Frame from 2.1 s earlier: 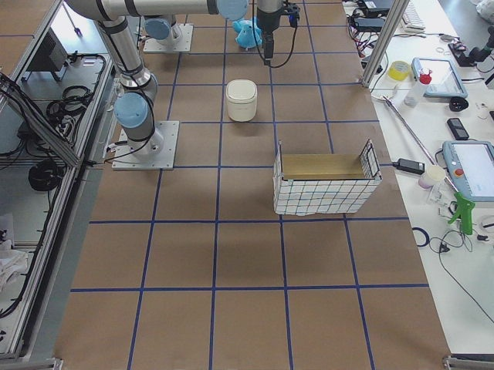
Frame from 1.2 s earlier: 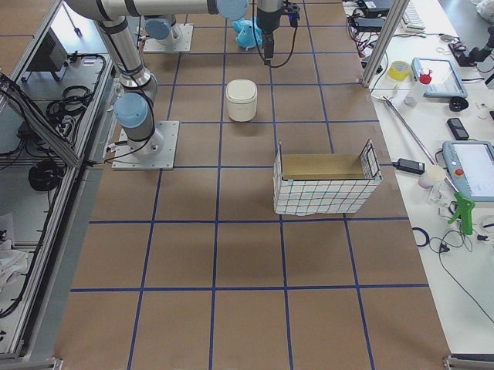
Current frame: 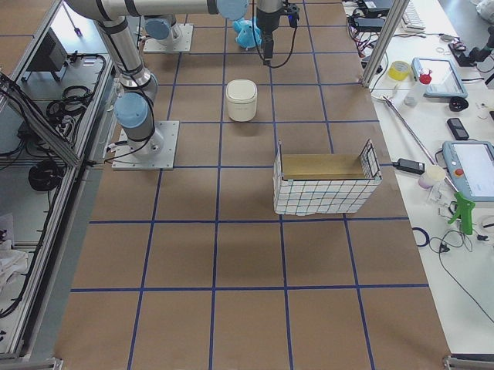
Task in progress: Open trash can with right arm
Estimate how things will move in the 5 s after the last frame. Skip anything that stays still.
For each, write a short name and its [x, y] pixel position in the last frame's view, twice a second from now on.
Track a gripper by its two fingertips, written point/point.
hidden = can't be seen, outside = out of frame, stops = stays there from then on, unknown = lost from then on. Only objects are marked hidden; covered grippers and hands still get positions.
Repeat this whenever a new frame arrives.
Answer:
robot's right gripper: [264, 49]/[267, 64] [264, 49]/[266, 65] [263, 49]/[266, 65] [254, 51]/[256, 67] [244, 59]/[245, 71] [238, 66]/[238, 66] [236, 70]/[236, 70] [234, 78]/[234, 78] [238, 85]/[238, 85] [242, 89]/[242, 89] [240, 92]/[240, 92]

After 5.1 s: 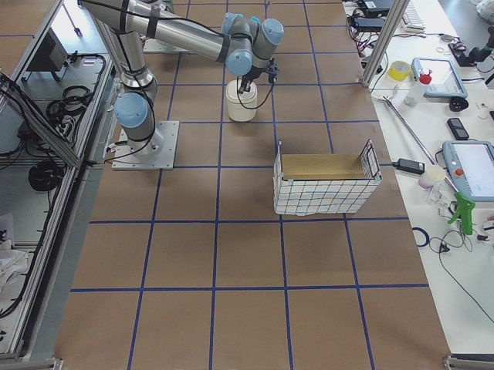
robot's right gripper: [240, 92]/[240, 92] [239, 92]/[239, 92] [241, 90]/[241, 90] [241, 77]/[241, 77] [243, 62]/[243, 62] [259, 52]/[259, 62] [276, 46]/[277, 63] [277, 49]/[279, 65] [277, 50]/[278, 65] [275, 49]/[278, 64] [272, 47]/[275, 62]

